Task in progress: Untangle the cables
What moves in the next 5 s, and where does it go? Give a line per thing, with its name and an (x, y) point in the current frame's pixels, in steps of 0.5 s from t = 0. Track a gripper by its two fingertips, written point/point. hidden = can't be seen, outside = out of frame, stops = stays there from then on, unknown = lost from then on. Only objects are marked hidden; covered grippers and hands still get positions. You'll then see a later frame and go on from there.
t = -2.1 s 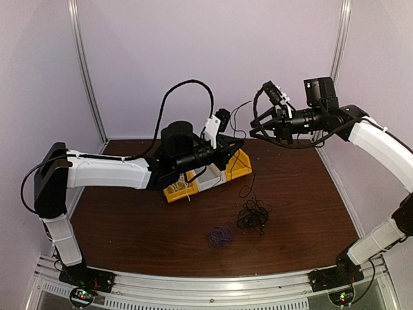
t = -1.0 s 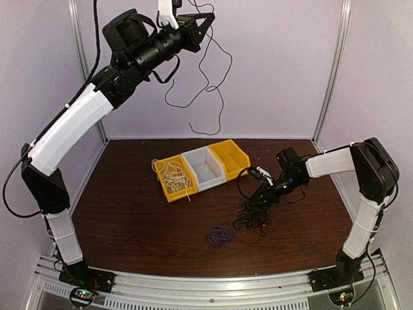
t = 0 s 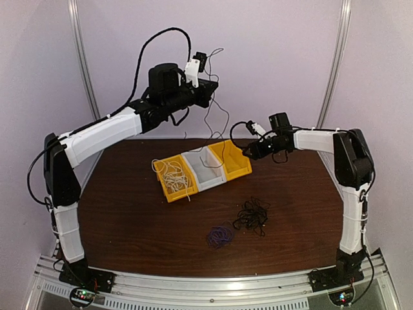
thin black cable: (212, 118) (208, 129) (211, 145) (224, 153) (219, 159) (219, 157) (224, 152) (229, 149) (223, 154) (222, 157) (218, 156)
white cable: (174, 178) (185, 196) (183, 205) (182, 203) stops
joined yellow and white bins: (203, 170) (208, 182) (209, 189) stops
robot's left gripper: (217, 85)/(217, 85) (215, 101)/(215, 101) (217, 128)/(217, 128) (233, 124)/(234, 124) (225, 138)/(225, 138) (229, 117)/(229, 118) (231, 119)/(231, 120) (236, 128)/(236, 128) (236, 130)/(236, 130) (233, 130)/(233, 131) (227, 130)/(227, 131)
robot's right gripper: (244, 153)/(252, 150) (246, 157)/(248, 156) (253, 167)/(255, 167) (251, 166)/(253, 166) (251, 167)/(253, 166) (251, 167)/(253, 166) (251, 167)/(253, 166) (252, 163)/(258, 158) (234, 196)/(236, 188) (227, 195)/(229, 188) (226, 190)/(226, 190)

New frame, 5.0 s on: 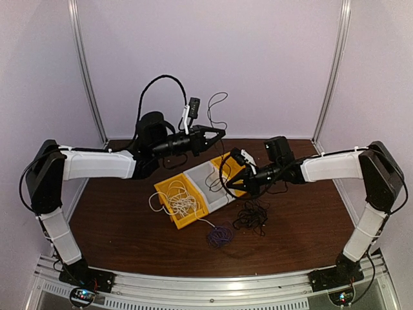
thin black cable: (217, 156) (205, 158) (204, 164) (204, 170) (204, 173) (205, 176) (206, 176) (207, 177) (209, 182) (212, 185) (215, 185)
robot's left gripper: (224, 133)/(224, 133) (211, 140)/(211, 140) (207, 150)/(208, 150) (204, 162)/(204, 162) (204, 164)/(204, 164) (207, 167)/(207, 167) (210, 168)/(210, 168) (209, 168)/(210, 169) (189, 156)/(198, 164) (160, 138)/(174, 146) (156, 138)/(170, 145)
robot's right gripper: (227, 186)/(227, 186) (220, 168)/(220, 168) (216, 172)/(216, 172) (214, 184)/(216, 179) (226, 170)/(231, 161) (207, 154)/(213, 149) (203, 153)/(205, 153) (203, 155)/(203, 155) (205, 165)/(205, 165) (207, 185)/(207, 185) (209, 189)/(213, 185)

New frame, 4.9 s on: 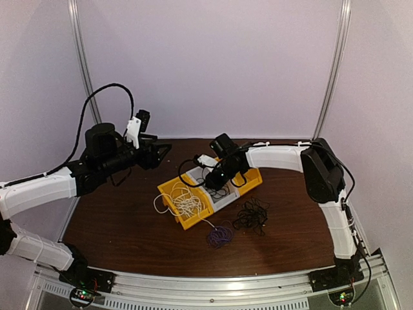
robot's left gripper: (157, 138)/(171, 146) (152, 135)/(168, 142) (147, 137)/(164, 144) (139, 143)/(157, 150) (138, 143)/(156, 149) (139, 143)/(156, 149) (138, 142)/(156, 149) (138, 201)/(154, 201) (150, 207)/(158, 206) (158, 201)/(162, 200) (162, 182)/(162, 182)
robot's right gripper: (208, 187)/(210, 185) (213, 177)/(219, 170) (216, 192)/(218, 186) (204, 223)/(207, 215) (198, 210)/(198, 210) (185, 195)/(185, 195) (185, 198)/(185, 198) (190, 196)/(194, 189) (196, 185)/(201, 176) (234, 161)/(240, 153) (257, 158)/(263, 152)

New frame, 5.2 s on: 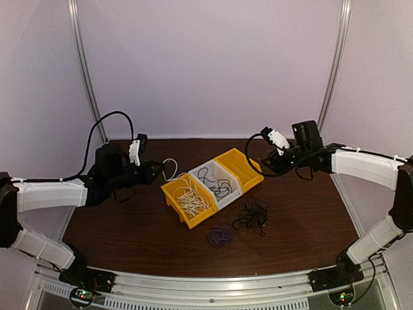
thin black cable: (251, 216) (251, 216) (251, 216) (251, 216) (251, 216) (258, 198) (270, 167) (288, 122) (290, 99) (296, 96) (303, 97)
thick black cable: (252, 217) (252, 217) (252, 217) (252, 217) (252, 217) (252, 217) (254, 215) (260, 211) (263, 211) (267, 211) (271, 211)
coiled purple cable: (220, 236) (220, 236) (220, 236) (220, 236) (220, 236) (220, 236) (220, 236) (220, 236) (221, 237) (215, 241) (206, 246)
robot's left gripper: (164, 166)/(165, 166) (186, 172)/(186, 172) (185, 189)/(187, 190) (173, 167)/(189, 171) (169, 169)/(185, 173) (193, 164)/(207, 174) (261, 168)/(272, 183) (268, 196)/(272, 202) (262, 211)/(266, 217) (260, 217)/(262, 220) (252, 202)/(259, 214)
robot's right gripper: (262, 162)/(268, 156) (264, 158)/(270, 153) (258, 172)/(262, 165) (261, 199)/(266, 192) (261, 205)/(263, 203) (264, 178)/(264, 178) (271, 136)/(271, 136) (299, 56)/(299, 56) (305, 18)/(305, 18) outside (325, 4)/(325, 4)

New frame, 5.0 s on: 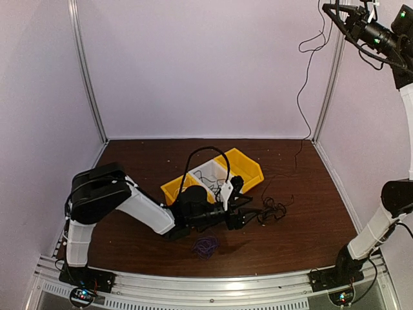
thin black cable: (304, 97) (308, 102) (303, 104) (286, 116) (264, 129) (231, 162) (224, 171) (221, 176) (218, 180) stops
robot's left gripper: (252, 199)/(260, 211) (268, 186)/(279, 198) (277, 197)/(277, 198) (266, 164)/(266, 164) (233, 148)/(233, 148) (211, 159)/(211, 159) (209, 174)/(210, 174) (207, 170)/(217, 173) (182, 155)/(198, 160) (165, 163)/(180, 167) (174, 170)/(187, 177)
robot's right gripper: (323, 7)/(323, 7) (323, 12)/(323, 12) (318, 23)/(318, 23) (309, 51)/(309, 51) (282, 86)/(282, 86) (245, 126)/(245, 126) (231, 144)/(231, 144) (228, 154)/(228, 154) (215, 171)/(215, 171) (212, 178)/(212, 178) (215, 169)/(219, 165)

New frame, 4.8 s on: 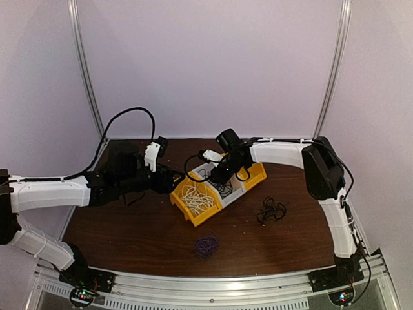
thick black cable: (272, 211) (272, 211) (272, 211) (272, 211) (272, 211) (272, 209) (273, 208) (258, 179) (258, 159) (240, 152) (226, 153)
robot's left gripper: (171, 170)/(185, 176) (181, 172)/(192, 180) (208, 167)/(215, 174) (219, 171)/(219, 171) (219, 175)/(219, 175) (208, 163)/(220, 170) (205, 159)/(218, 168) (236, 173)/(249, 188) (245, 176)/(256, 186) (202, 154)/(221, 161) (151, 172)/(172, 174)
robot's right gripper: (213, 180)/(215, 178) (218, 154)/(223, 149) (247, 138)/(253, 133) (274, 157)/(280, 153) (277, 175)/(281, 170) (273, 197)/(277, 192) (272, 198)/(272, 198) (261, 162)/(261, 162) (260, 130)/(260, 130) (242, 127)/(242, 127) (223, 131)/(223, 131)

